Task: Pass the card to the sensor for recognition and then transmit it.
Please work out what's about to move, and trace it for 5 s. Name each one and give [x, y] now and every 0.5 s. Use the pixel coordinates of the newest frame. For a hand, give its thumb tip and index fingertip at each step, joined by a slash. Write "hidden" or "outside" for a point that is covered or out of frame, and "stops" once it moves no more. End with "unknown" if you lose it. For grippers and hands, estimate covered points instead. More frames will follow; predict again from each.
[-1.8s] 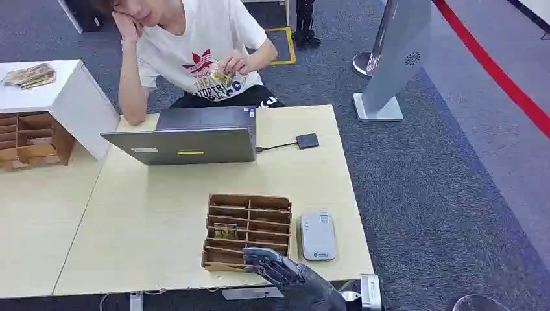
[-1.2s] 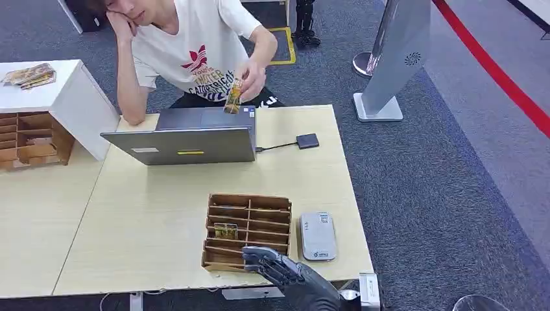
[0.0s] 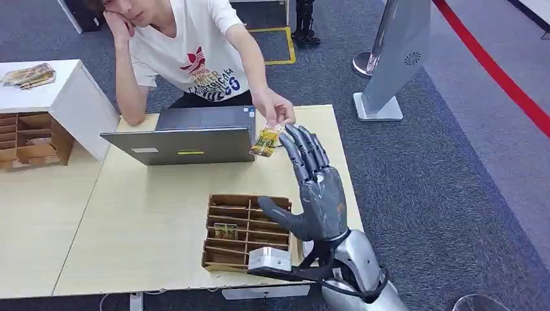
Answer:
yellow printed card: [266, 141] [256, 149] [253, 163] [255, 165] [257, 168] [260, 181] [290, 205] [308, 222] [308, 229] [309, 232] [314, 232]
robot hand: [260, 200]/[280, 136] [254, 179]/[244, 131] [254, 180]/[235, 137] [256, 174]/[251, 162] [257, 173]/[253, 162] [266, 174]/[264, 162] [296, 198]/[296, 186] [314, 215]/[315, 204] [313, 222]/[315, 211] [313, 225]/[316, 214] [316, 225]/[320, 214]
human hand on the right: [272, 126]/[281, 125] [262, 133]/[274, 131] [256, 144]/[268, 144] [259, 150]/[248, 153] [265, 132]/[270, 145] [265, 105]/[272, 107] [269, 106]/[277, 108] stops

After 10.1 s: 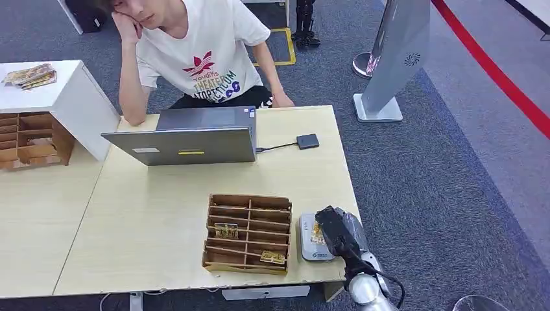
yellow printed card: [323, 232] [323, 232] [323, 232] [323, 232] [324, 232] [327, 220] [336, 200] [323, 184] [273, 138] [241, 126] [221, 125]
robot hand: [323, 223]/[329, 211] [323, 223]/[329, 211] [324, 223]/[330, 211] [324, 223]/[330, 211] [324, 223]/[331, 212] [329, 214]/[334, 203] [344, 195]/[346, 185] [332, 179]/[332, 168] [275, 136]/[273, 121] [240, 127]/[237, 113] [221, 132]/[218, 114]
human hand on the right: [272, 106]/[280, 109] [272, 106]/[279, 109] [272, 106]/[280, 109] [272, 106]/[280, 109] [271, 106]/[280, 110] [272, 106]/[280, 109] [274, 106]/[282, 109] [258, 101]/[263, 104] [245, 89]/[252, 93] [229, 103]/[237, 109] [221, 117]/[230, 124]

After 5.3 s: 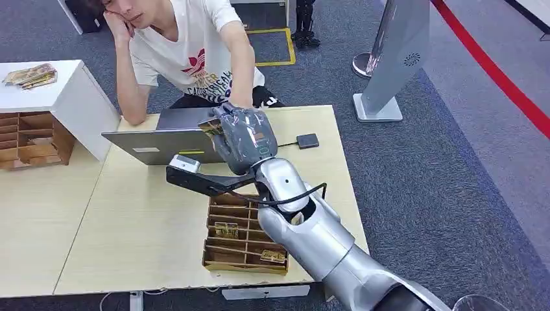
yellow printed card: [216, 126] [251, 111] [275, 95] [275, 96] [278, 93] hidden hidden hidden hidden hidden hidden
robot hand: [216, 137]/[213, 113] [205, 168]/[208, 105] [195, 185]/[207, 104] [211, 201]/[232, 122] [247, 221]/[256, 180] [255, 228]/[252, 201] [255, 226]/[251, 202] [254, 222]/[251, 203] [254, 222]/[251, 198] [254, 224]/[250, 190] [258, 221]/[254, 190]
human hand on the right: [226, 119]/[235, 126] [255, 104]/[270, 112] [268, 92]/[284, 98] [269, 89]/[281, 91] [272, 89]/[283, 93] [274, 96]/[282, 102] [272, 101]/[279, 106] [269, 105]/[276, 109] stops

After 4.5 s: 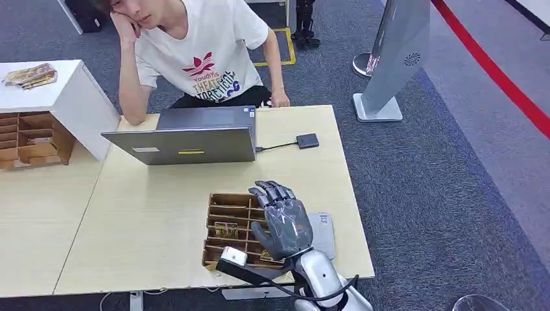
yellow printed card: hidden hidden hidden [272, 210] [273, 208] [273, 206] [275, 204] [288, 182] [328, 161] [342, 158] [341, 147]
robot hand: [254, 224]/[250, 190] [258, 221]/[254, 190] [262, 217]/[259, 190] [265, 214]/[263, 192] [269, 212]/[267, 196] [271, 210]/[269, 199] [272, 208]/[270, 198] [291, 187]/[290, 179] [339, 170]/[341, 165] [353, 169]/[355, 163] [350, 157]/[354, 152]
human hand on the right: [272, 106]/[279, 109] [271, 106]/[278, 109] [270, 106]/[277, 109] [269, 106]/[277, 109] [270, 106]/[277, 109] [269, 106]/[277, 109] [269, 106]/[277, 109] [245, 107]/[250, 112] [214, 109]/[217, 115] [208, 108]/[211, 114] [224, 84]/[222, 93]

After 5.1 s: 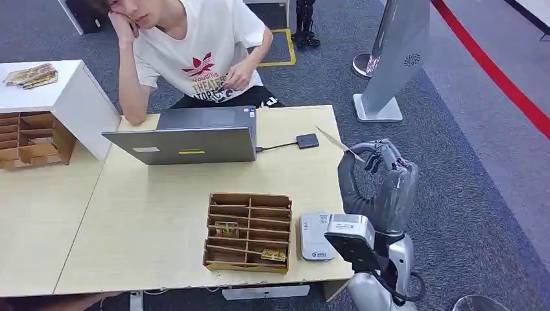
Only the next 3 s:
yellow printed card: [340, 144] [305, 120] [273, 101] [264, 106] [266, 110] [269, 113] [271, 115]
robot hand: [350, 154]/[353, 149] [308, 126]/[310, 118] [273, 105]/[273, 93] [262, 113]/[264, 95] [260, 123]/[268, 90] [257, 132]/[271, 84] [255, 138]/[272, 81]
human hand on the right: [228, 78]/[224, 88] [248, 87]/[250, 97] [264, 94]/[271, 104] [262, 94]/[274, 102] [265, 97]/[275, 105] [268, 101]/[277, 107] [270, 103]/[278, 109]

